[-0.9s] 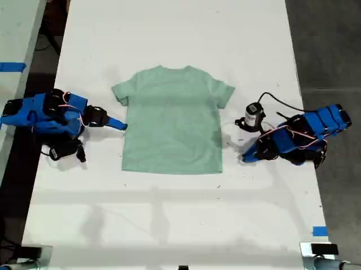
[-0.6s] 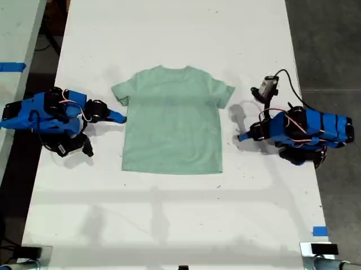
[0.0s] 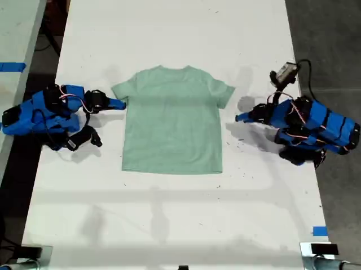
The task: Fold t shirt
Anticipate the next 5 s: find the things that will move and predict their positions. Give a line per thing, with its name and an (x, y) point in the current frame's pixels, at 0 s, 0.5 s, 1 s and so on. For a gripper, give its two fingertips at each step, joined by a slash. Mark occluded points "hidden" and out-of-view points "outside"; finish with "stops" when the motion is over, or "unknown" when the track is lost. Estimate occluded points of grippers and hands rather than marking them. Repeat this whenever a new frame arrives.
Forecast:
robot's left gripper: (125, 108)/(125, 108) (126, 108)/(126, 108) (126, 108)/(126, 108) (126, 109)/(126, 109) (126, 109)/(126, 109) (126, 109)/(126, 109) (126, 109)/(126, 109) (123, 103)/(123, 103) (119, 95)/(119, 95) stops
robot's right gripper: (245, 120)/(240, 118) (238, 88)/(228, 84) (235, 88)/(226, 84) (232, 88)/(231, 88) (202, 81)/(200, 80) (193, 89)/(181, 86) (224, 129)/(223, 129) (239, 137)/(239, 137) (242, 133)/(241, 133) stops

